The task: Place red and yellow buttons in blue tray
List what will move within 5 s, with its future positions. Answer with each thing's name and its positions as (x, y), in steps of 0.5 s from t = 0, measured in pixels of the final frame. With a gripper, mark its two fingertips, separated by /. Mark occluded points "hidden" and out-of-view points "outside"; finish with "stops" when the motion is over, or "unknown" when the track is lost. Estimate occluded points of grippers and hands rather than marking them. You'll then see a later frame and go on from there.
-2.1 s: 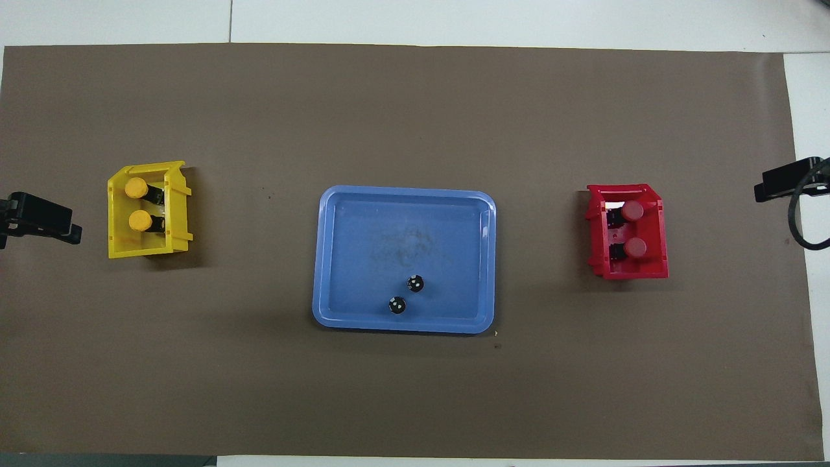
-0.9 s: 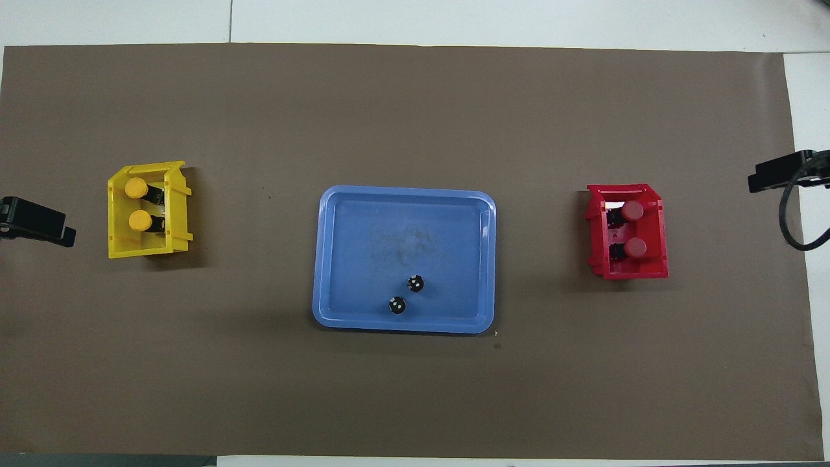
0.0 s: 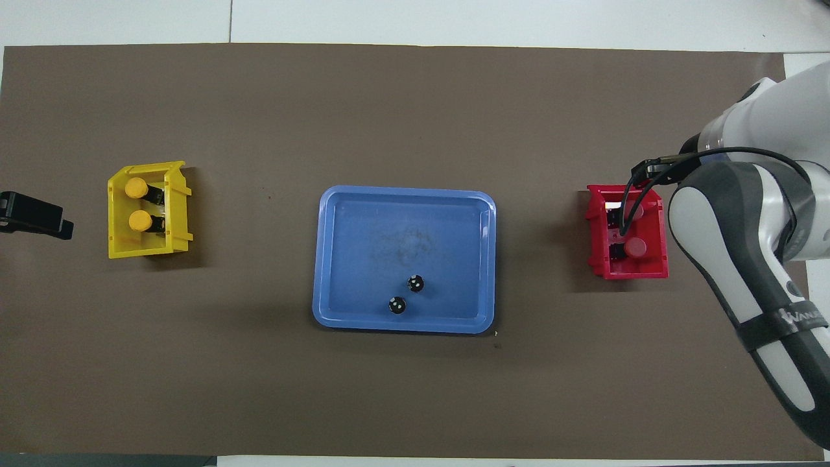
red push button: (628, 213) (628, 213) (628, 213) (628, 213) (628, 212) (606, 191) hidden hidden hidden hidden (415, 231)
yellow push button: (143, 191) (143, 191) (143, 191) (143, 191) (143, 191) (143, 191) (143, 191) (143, 191) (143, 190) (143, 188) (117, 153)
robot's left gripper: (62, 230)/outside (62, 232)/outside (57, 232)/outside (58, 233)/outside (50, 218)/outside (105, 186)/(57, 189) (129, 173)/(93, 176) (139, 173)/(104, 176) (147, 180)/(115, 183) (140, 177)/(119, 179) (115, 138)/(89, 141)
robot's right gripper: (678, 178)/(639, 181) (661, 194)/(625, 197) (652, 205)/(618, 208) (647, 206)/(615, 209) (640, 210)/(618, 212) (651, 185)/(627, 187) (469, 195)/(445, 194) (413, 216)/(392, 213) (422, 225)/(401, 222) (441, 225)/(397, 218) (619, 197)/(560, 197)

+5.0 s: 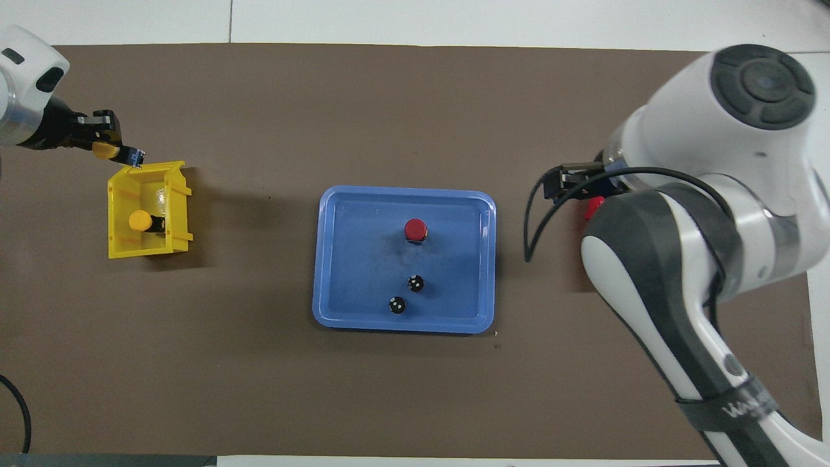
red push button: hidden (629, 249) (629, 249) (629, 249) (629, 249) (628, 244) (600, 212) (507, 213) (471, 226) hidden (460, 235)
yellow push button: (117, 153) (222, 160) hidden hidden hidden (375, 227) stops
robot's left gripper: (115, 138)/(89, 141) (267, 154)/(243, 161) (356, 200)/(336, 208) (376, 216)/(356, 223) (382, 214)/(359, 223) (354, 187)/(307, 204) (204, 187)/(143, 185) (55, 201)/outside (123, 193)/(73, 190) (145, 207)/(106, 206) (153, 214)/(115, 214)
robot's right gripper: (619, 197)/(560, 197) (666, 228)/(621, 231) (654, 229)/(615, 231) (652, 233)/(615, 235) (648, 240)/(615, 242) (641, 242)/(620, 244) (612, 200)/(587, 202) (481, 214)/(457, 213) (484, 220)/(462, 219) (476, 230)/(450, 229) (527, 198)/(476, 192)

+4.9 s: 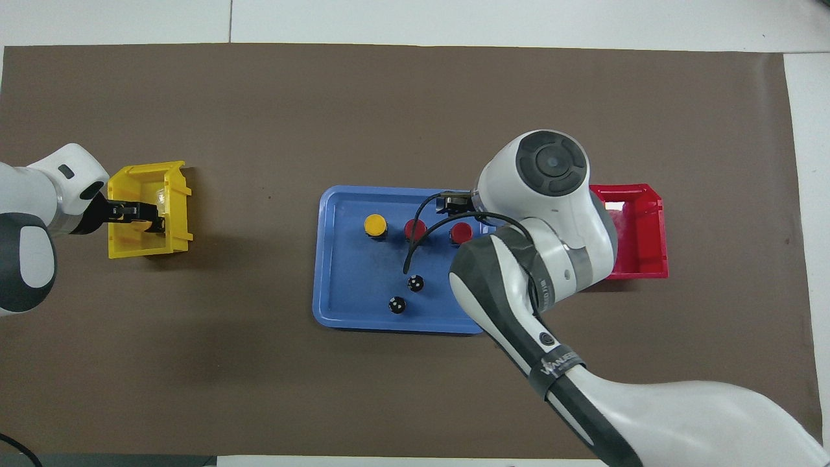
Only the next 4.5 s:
yellow push button: (145, 222) (145, 222) (144, 221) (154, 196) (286, 213) (328, 225) (338, 236) stops
robot's left gripper: (151, 213)/(113, 214) (154, 211)/(121, 214) (149, 209)/(128, 211) (151, 180)/(127, 184) (299, 198)/(277, 204) (336, 211)/(316, 216) (342, 223)/(322, 228) (351, 217)/(309, 227) (268, 194)/(213, 197) (132, 178)/(70, 179)
robot's right gripper: (511, 207)/(461, 203) (705, 188)/(642, 175) outside/(761, 202) outside/(776, 205) stops

